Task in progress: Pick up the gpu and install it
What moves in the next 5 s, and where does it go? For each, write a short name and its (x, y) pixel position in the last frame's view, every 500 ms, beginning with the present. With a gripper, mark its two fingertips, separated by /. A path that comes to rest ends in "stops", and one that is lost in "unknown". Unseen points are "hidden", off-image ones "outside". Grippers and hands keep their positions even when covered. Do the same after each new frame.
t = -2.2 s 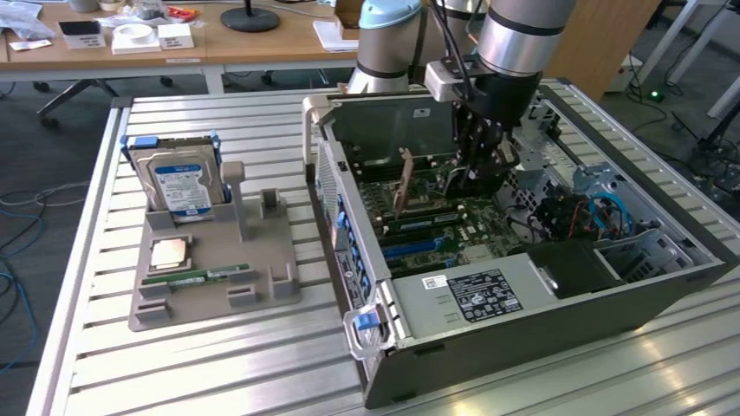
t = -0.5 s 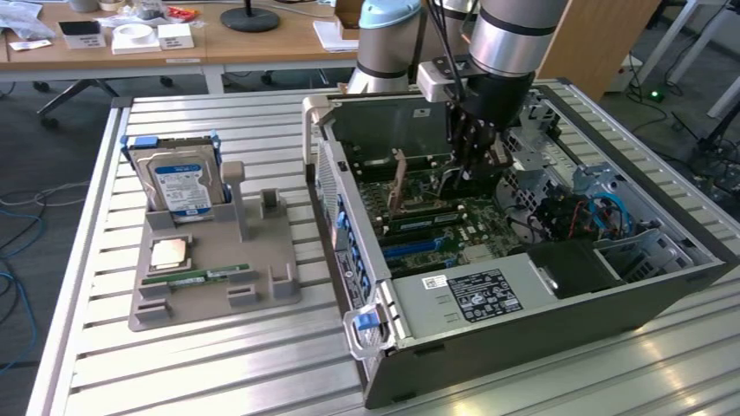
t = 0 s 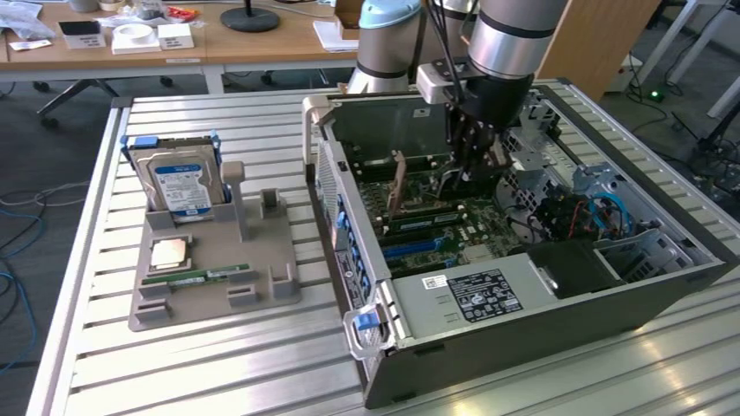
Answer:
graphics card with metal bracket: (450, 184) (447, 186) (446, 189) (445, 192) (445, 194) (444, 196) (443, 199) (443, 201) (441, 203) stops
gripper: (455, 177)/(460, 185) (454, 179)/(458, 187) (451, 181)/(456, 189) (451, 183)/(456, 191) (452, 185)/(457, 194) (453, 188)/(457, 196) (453, 190)/(457, 199) (451, 192)/(456, 201) (450, 194)/(455, 202) stops

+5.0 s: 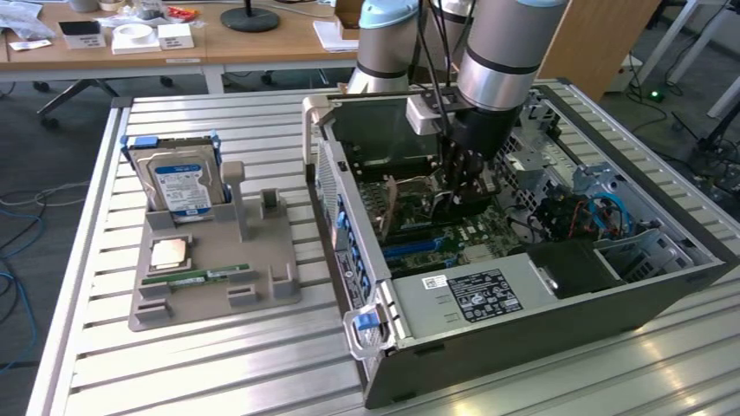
graphics card with metal bracket: (438, 207) (437, 208) (435, 210) (434, 211) (433, 212) (432, 213) (430, 213) (428, 214) stops
gripper: (447, 198)/(451, 206) (445, 200)/(450, 208) (445, 201)/(449, 209) (442, 201)/(447, 209) (443, 202)/(447, 210) (441, 203)/(446, 211) (438, 203)/(443, 212) (438, 205)/(442, 213) stops

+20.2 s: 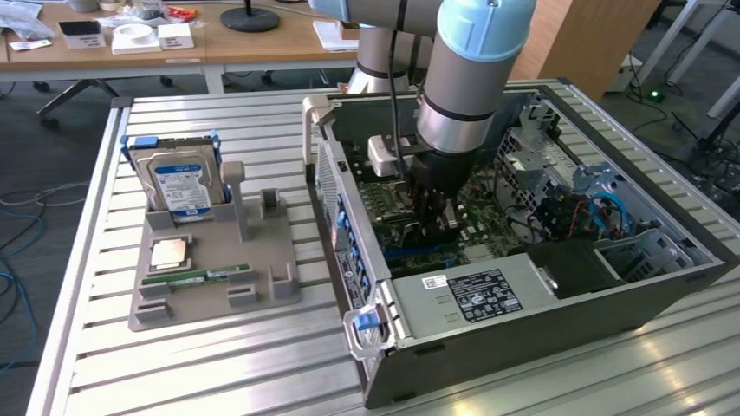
gripper: (417, 227)/(421, 236) (417, 227)/(421, 236) (416, 228)/(420, 237) (416, 228)/(420, 237) (415, 229)/(419, 238) (415, 229)/(419, 238) (414, 229)/(418, 238) (413, 224)/(421, 243) (412, 221)/(422, 244) (414, 218)/(423, 240) (415, 212)/(425, 234)

